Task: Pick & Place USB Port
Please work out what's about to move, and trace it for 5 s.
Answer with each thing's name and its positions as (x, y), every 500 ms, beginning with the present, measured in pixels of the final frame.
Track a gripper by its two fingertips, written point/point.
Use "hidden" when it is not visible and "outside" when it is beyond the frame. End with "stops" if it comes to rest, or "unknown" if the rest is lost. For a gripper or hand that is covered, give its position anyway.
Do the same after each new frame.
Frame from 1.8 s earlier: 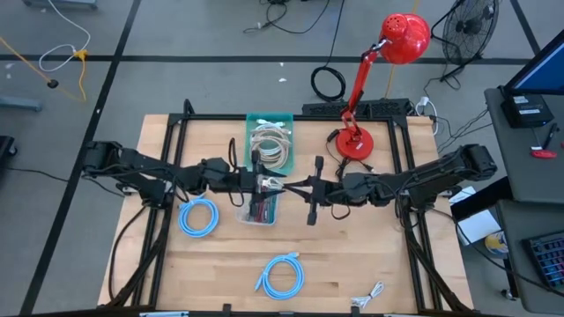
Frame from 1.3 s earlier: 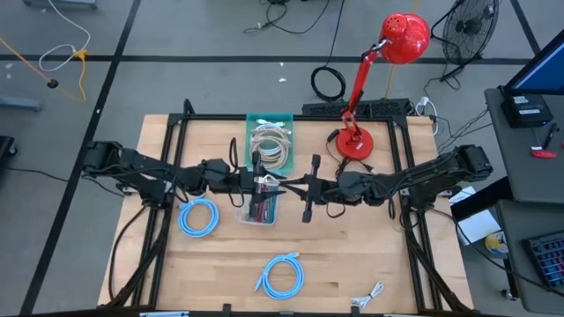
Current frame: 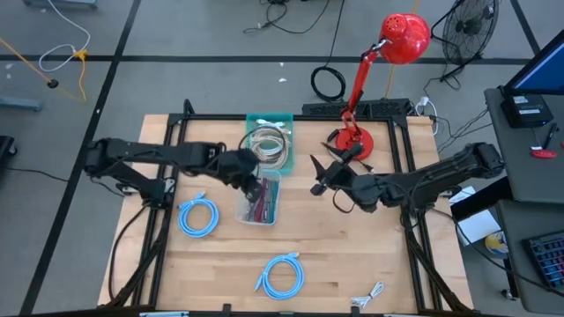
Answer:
robot's left gripper: (259, 185)/(259, 185) (253, 195)/(253, 195) (249, 196)/(249, 196) (245, 201)/(245, 201) (247, 203)/(247, 203) (246, 202)/(249, 203) (253, 201)/(255, 202) (280, 199)/(280, 201) (285, 195)/(285, 197) (256, 233)/(255, 235) (212, 209)/(213, 211)
robot's right gripper: (311, 155)/(322, 144) (314, 159)/(324, 148) (314, 160)/(323, 149) (314, 160)/(323, 149) (314, 160)/(323, 149) (314, 160)/(323, 149) (314, 160)/(323, 149) (319, 161)/(329, 151) (325, 207)/(327, 193) (336, 227)/(338, 215) (328, 225)/(329, 213)

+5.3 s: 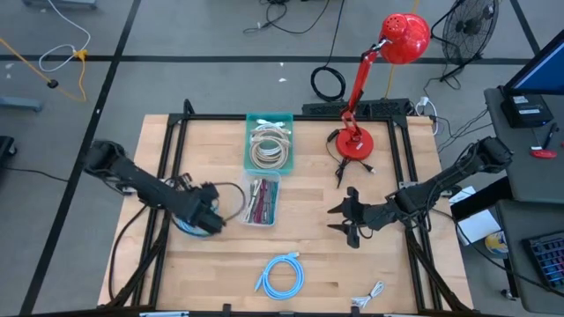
coiled blue cable: (198, 217) (198, 217) (195, 210) (196, 210) (195, 210) (196, 209) (200, 205) (213, 191) (227, 148) (257, 149) (267, 151)
robot's left gripper: (196, 194)/(197, 195) (194, 206)/(195, 207) (193, 199)/(196, 207) (194, 201)/(197, 209) (189, 194)/(193, 202) (189, 195)/(195, 202) (195, 197)/(196, 198) (201, 183)/(201, 184) (215, 124)/(215, 125) (255, 128)/(255, 129) (269, 135)/(269, 136)

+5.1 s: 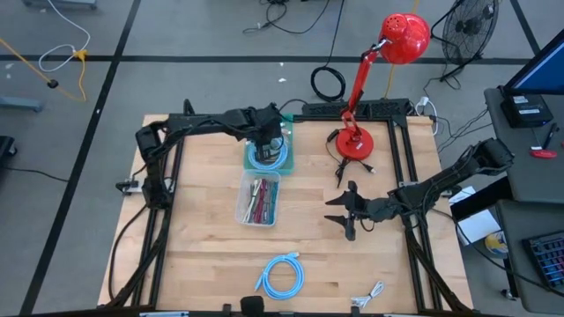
robot's left gripper: (267, 137)/(267, 138) (268, 137)/(268, 139) (271, 130)/(272, 136) (270, 127)/(272, 134) (274, 160)/(275, 167) (268, 220)/(267, 228) (259, 211)/(261, 219) (254, 214)/(257, 222) (254, 227)/(257, 235) (257, 262)/(259, 270) (252, 271)/(253, 280)
robot's right gripper: (324, 216)/(325, 204) (324, 216)/(325, 204) (324, 216)/(325, 204) (324, 216)/(325, 204) (324, 215)/(326, 204) (323, 221)/(323, 210) (307, 230)/(307, 219) (298, 240)/(296, 228) (294, 267)/(291, 254) (284, 267)/(283, 254) (281, 265)/(281, 253)

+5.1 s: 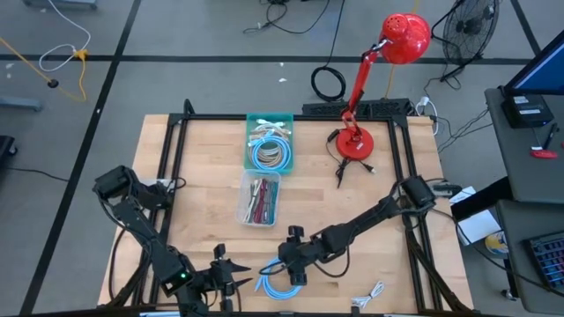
coiled blue cable: (282, 276) (281, 275) (279, 245) (276, 195) (274, 148) (273, 121) (267, 119) (272, 125) (269, 135) (270, 144) (270, 152)
robot's left gripper: (252, 271)/(253, 280) (252, 271)/(253, 280) (247, 248)/(251, 256) (240, 227)/(245, 234) (242, 219)/(247, 225) stops
robot's right gripper: (282, 266)/(282, 254) (282, 261)/(283, 251) (276, 235)/(276, 233) (276, 171)/(277, 169) (281, 130)/(282, 128) (282, 104)/(283, 103) (275, 104)/(276, 103) (276, 112)/(277, 111) (275, 123)/(276, 122) (276, 134)/(277, 132) (276, 136)/(277, 134)

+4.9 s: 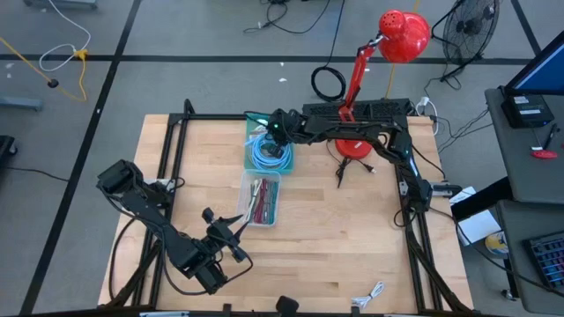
white USB cable: (368, 295) (368, 295) (368, 295) (368, 295) (368, 295) (368, 295) (368, 295) (368, 295) (368, 295) (368, 296) (356, 281)
robot's right gripper: (276, 135)/(277, 133) (274, 144)/(275, 142) (279, 147)/(281, 145) (276, 152)/(280, 143) (269, 149)/(274, 137) (293, 215)/(293, 200) (342, 261)/(339, 248) (371, 313)/(364, 299) (368, 307)/(365, 294) (373, 304)/(372, 294) (361, 289)/(361, 287)

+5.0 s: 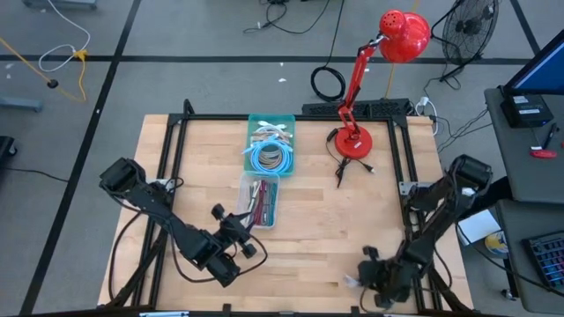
white USB cable: (356, 281) (326, 245) (315, 217) (306, 195) (307, 201) (312, 210) (317, 213) (315, 209) (314, 208) (312, 206) (308, 203)
robot's left gripper: (253, 213)/(258, 219) (253, 208)/(258, 214) (252, 193)/(258, 199) (243, 157)/(250, 162) (264, 133)/(268, 140) (307, 188)/(306, 196) (311, 205)/(311, 215) (312, 209)/(311, 219) (314, 201)/(313, 211) stops
robot's right gripper: (361, 289)/(361, 287) (331, 250)/(331, 249) (313, 213)/(313, 212) (306, 200)/(306, 198) (307, 201)/(307, 199) (313, 216)/(312, 214) (317, 216)/(317, 214) (313, 211)/(313, 209) (312, 211)/(312, 209) (311, 209)/(311, 207) (306, 205)/(307, 203)

